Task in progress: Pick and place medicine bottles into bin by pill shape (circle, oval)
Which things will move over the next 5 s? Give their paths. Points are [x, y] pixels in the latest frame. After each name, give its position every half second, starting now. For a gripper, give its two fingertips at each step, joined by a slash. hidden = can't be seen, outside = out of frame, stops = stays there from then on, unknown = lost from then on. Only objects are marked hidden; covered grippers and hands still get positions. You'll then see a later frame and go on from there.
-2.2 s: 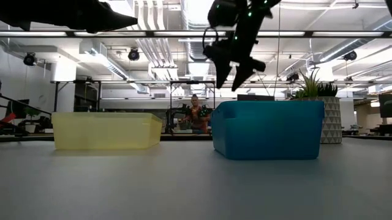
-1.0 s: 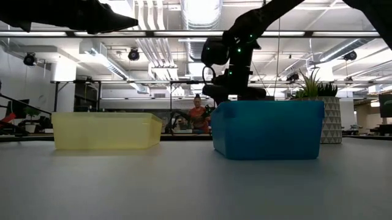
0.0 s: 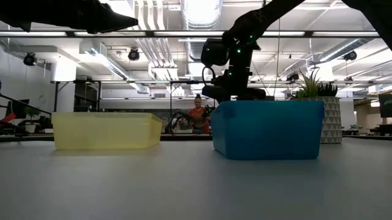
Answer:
amber pill bottle: hidden hidden [233, 73] [239, 53] [243, 79] [242, 111] hidden hidden hidden hidden hidden
robot's right gripper: [225, 123]/[236, 123] [222, 96]/[234, 97] [222, 59]/[232, 65] [233, 36]/[240, 47] [234, 63]/[240, 71] [234, 95]/[239, 98] [235, 111]/[240, 112] [235, 110]/[242, 110] [233, 66]/[243, 77] [262, 18]/[279, 44] [381, 26]/outside

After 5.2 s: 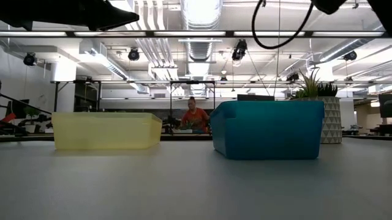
small clear vial: hidden hidden hidden hidden hidden hidden hidden [268, 40] [212, 39] [178, 50] [157, 72]
robot's left gripper: [138, 17]/[135, 17] [138, 17]/[136, 17] [138, 18]/[136, 17] [138, 18]/[136, 17] [138, 18]/[136, 17] [138, 18]/[136, 17] [138, 15]/[136, 14] [138, 13]/[136, 12] [138, 13]/[136, 12] [147, 28]/[145, 28] [143, 23]/[143, 23]
robot's right gripper: outside outside outside outside outside outside [368, 51]/[375, 54] [258, 34]/[263, 41] [210, 32]/[214, 38] [179, 45]/[183, 50] [160, 67]/[165, 70]

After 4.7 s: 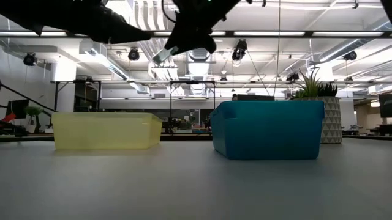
small clear vial: [165, 54] [152, 84] [138, 106] hidden hidden hidden hidden hidden hidden hidden hidden
robot's left gripper: [149, 36]/[149, 36] [138, 20]/[138, 19] [136, 16]/[136, 14] stops
robot's right gripper: [167, 49]/[172, 54] [153, 78]/[158, 81] [140, 102]/[145, 104] [138, 117]/[143, 118] [141, 123]/[146, 124] [138, 122]/[145, 124] [142, 103]/[151, 107] [185, 71]/[192, 78] [231, 71]/[239, 75] [270, 81]/[281, 83] [289, 94]/[298, 92]

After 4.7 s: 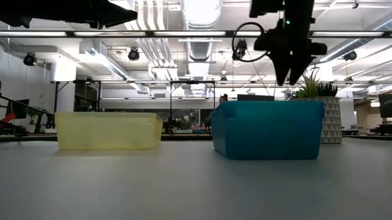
amber pill bottle: hidden hidden hidden hidden hidden hidden hidden hidden hidden [258, 71] [251, 52]
robot's left gripper: [136, 17]/[136, 15] [136, 17]/[137, 15] [160, 16]/[162, 11] [177, 12]/[180, 6] [173, 12]/[176, 9] [172, 14]/[175, 11] stops
robot's right gripper: [279, 87]/[291, 87] [292, 96]/[302, 95] [286, 81]/[295, 84] [278, 88]/[295, 94] [278, 107]/[302, 111] [280, 119]/[304, 120] [276, 127]/[300, 127] [278, 126]/[294, 126] [276, 118]/[291, 118] [252, 74]/[262, 78] [240, 26]/[238, 42]

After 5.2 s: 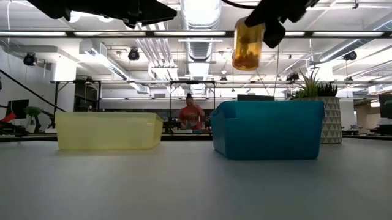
amber pill bottle: [248, 44] [256, 59] [251, 68] [247, 83] [247, 109] hidden hidden hidden hidden hidden hidden
robot's left gripper: [172, 16]/[175, 14] [172, 13]/[175, 9] [172, 11]/[175, 7] [172, 11]/[175, 7] [172, 12]/[175, 7] [172, 12]/[175, 7] [172, 10]/[174, 5] [172, 14]/[174, 10] stops
robot's right gripper: [245, 23]/[239, 41] [255, 37]/[242, 53] [249, 38]/[236, 53] [246, 58]/[235, 68] [246, 95]/[235, 99] [247, 82]/[233, 90] [249, 20]/[244, 48] outside/[319, 20] outside outside outside

